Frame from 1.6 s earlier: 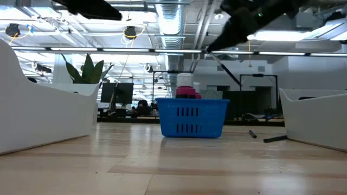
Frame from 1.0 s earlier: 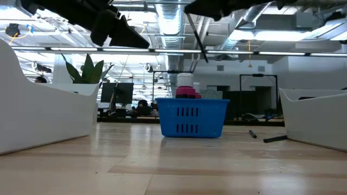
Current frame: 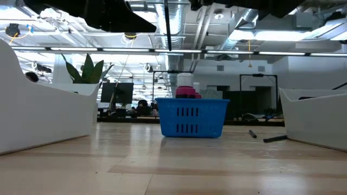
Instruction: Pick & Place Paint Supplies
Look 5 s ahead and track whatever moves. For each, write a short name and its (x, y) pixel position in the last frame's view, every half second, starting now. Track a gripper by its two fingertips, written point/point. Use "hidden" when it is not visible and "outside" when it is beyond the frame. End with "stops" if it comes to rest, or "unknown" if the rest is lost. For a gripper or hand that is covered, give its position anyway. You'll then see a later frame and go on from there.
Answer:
paintbrush with black and silver handle: (168, 22) (157, 22) (149, 22) (148, 24) (138, 27) (100, 19) (53, 25) (28, 59) hidden hidden hidden
robot's left gripper: (156, 28)/(156, 28) (159, 19)/(158, 17) (158, 16)/(157, 14) (158, 17)/(157, 16) (152, 23)/(151, 23) (117, 4)/(116, 2) (73, 5)/(72, 2) (7, 73)/(7, 70) (12, 79)/(12, 76) (15, 81)/(14, 74) (31, 12)/outside
robot's right gripper: outside outside outside outside outside (168, 20)/(167, 23) (179, 53)/(179, 53) (184, 51)/(183, 52) (185, 49)/(184, 49) (186, 50)/(185, 51) (201, 53)/(200, 54)

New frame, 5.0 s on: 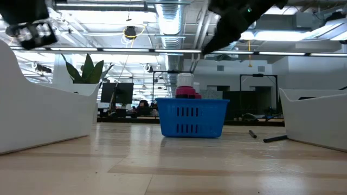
black-handled paintbrush: (252, 133) (252, 133) (252, 133) (252, 133) (251, 133) (247, 132) (245, 132) (241, 131) (254, 127) (254, 105) (243, 117)
robot's left gripper: (31, 12)/outside (109, 30)/(108, 29) (116, 57)/(114, 58) (119, 45)/(117, 45) (118, 42)/(116, 42) (118, 42)/(116, 42) (118, 42)/(115, 41) (118, 40)/(116, 40) (118, 40)/(116, 40) (119, 39)/(117, 38) (120, 38)/(117, 37)
robot's right gripper: (201, 53)/(200, 54) (248, 84)/(243, 82) (254, 98)/(244, 95) (258, 124)/(247, 123) (254, 127)/(247, 126) (253, 132)/(246, 131) (255, 136)/(248, 135) (256, 136)/(255, 136) (274, 132)/(274, 132) (266, 105)/(266, 105) (267, 80)/(267, 80)

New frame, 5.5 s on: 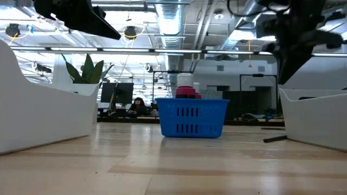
black-handled paintbrush: (278, 129) (277, 128) (275, 128) (275, 127) (280, 128) (285, 128) (282, 128) stops
robot's left gripper: (120, 37)/(118, 36) (122, 35)/(119, 34) (124, 31)/(121, 30) (122, 29)/(119, 27) (122, 29)/(119, 27) (121, 28)/(118, 26) (121, 28)/(118, 26) (120, 30)/(117, 28) (117, 38)/(113, 37) stops
robot's right gripper: (279, 84)/(279, 84) (299, 109)/(299, 106) (292, 117)/(295, 113) (297, 124)/(300, 121) (303, 131)/(305, 127) (293, 131)/(296, 128) (280, 130)/(283, 128) (257, 120)/(260, 118) (269, 120)/(264, 118) (260, 120)/(255, 118) (265, 122)/(259, 121)

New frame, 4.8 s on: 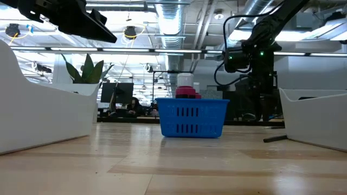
black-handled paintbrush: (281, 127) (281, 127) (281, 127) (281, 127) (281, 127) (281, 128) (279, 126) (265, 114) (261, 83) (286, 57) (314, 34)
robot's right gripper: (264, 122)/(258, 121) (265, 123)/(259, 121) (264, 123)/(260, 122) (263, 127)/(260, 126) (266, 129)/(262, 129) (266, 130)/(263, 130) (261, 130)/(261, 130) (251, 112)/(251, 112) (251, 63)/(251, 63) (270, 24)/(270, 24) outside

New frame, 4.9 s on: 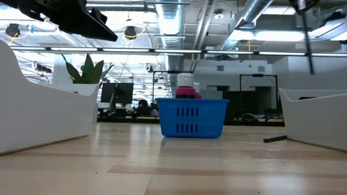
black-handled paintbrush: (306, 36) (345, 27) hidden hidden hidden hidden hidden hidden hidden hidden hidden
robot's left gripper: (117, 38)/(113, 36) (118, 36)/(114, 35) (126, 41)/(124, 40) (124, 56)/(122, 56) (124, 55)/(121, 55) (125, 61)/(123, 61) (136, 50)/(137, 51) (130, 34)/(132, 35) (125, 60)/(127, 61) (124, 66)/(126, 68) (124, 66)/(126, 68)
robot's right gripper: outside (334, 4)/(334, 4) outside outside (325, 67)/(320, 74) (294, 76)/(301, 79) (288, 89)/(295, 92) (293, 102)/(302, 103) (287, 117)/(297, 119) (283, 121)/(294, 124) (290, 124)/(301, 127)

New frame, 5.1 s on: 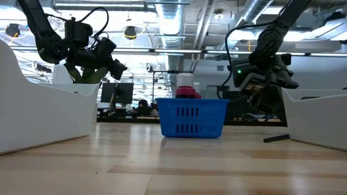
black-handled paintbrush: (282, 138) (282, 138) (283, 138) (283, 138) (284, 138) (286, 138) (276, 133) (260, 119) (254, 100) (247, 64) (239, 27)
robot's left gripper: (124, 66)/(126, 68) (124, 67)/(126, 68) (124, 67)/(126, 68) (124, 68)/(126, 69) (124, 68)/(126, 70) (124, 68)/(126, 70) (124, 69)/(126, 70) (124, 69)/(126, 70) (126, 67)/(128, 69) (129, 52)/(131, 53) (127, 49)/(129, 51)
robot's right gripper: (288, 124)/(298, 127) (298, 128)/(310, 131) (301, 133)/(314, 137) (293, 133)/(306, 137) (289, 133)/(302, 137) (290, 134)/(297, 136) (279, 133)/(279, 133) (265, 114)/(265, 114) (263, 90)/(263, 90) (261, 68)/(261, 68) (242, 23)/(242, 23)

